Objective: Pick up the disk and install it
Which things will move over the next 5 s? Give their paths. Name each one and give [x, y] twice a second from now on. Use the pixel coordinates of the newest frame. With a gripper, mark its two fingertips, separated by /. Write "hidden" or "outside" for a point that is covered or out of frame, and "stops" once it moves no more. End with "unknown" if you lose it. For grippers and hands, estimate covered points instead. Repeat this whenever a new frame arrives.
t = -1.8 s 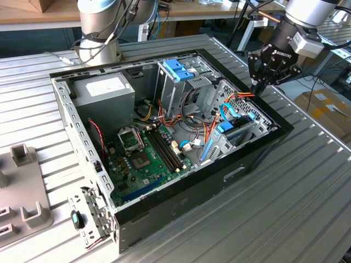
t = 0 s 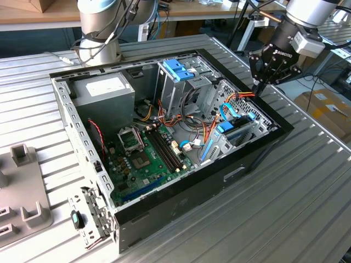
black SATA power connector with colored wires: [256, 96] [256, 96] [255, 96] [254, 96] [254, 96] [250, 97] [249, 98] stops
gripper: [255, 90]/[258, 91] [256, 90]/[258, 90] [257, 87]/[259, 88] [257, 86]/[260, 87] [255, 88]/[257, 89] [251, 90]/[253, 91] [248, 92]/[250, 92] stops

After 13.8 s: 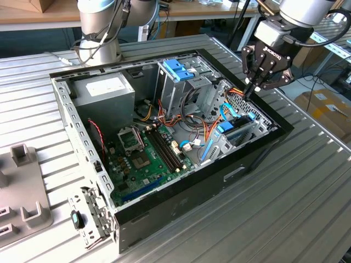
gripper: [249, 92]/[251, 94] [249, 92]/[251, 94] [249, 92]/[251, 94] [250, 94]/[252, 96] [251, 97]/[253, 98] [251, 98]/[253, 100] stops

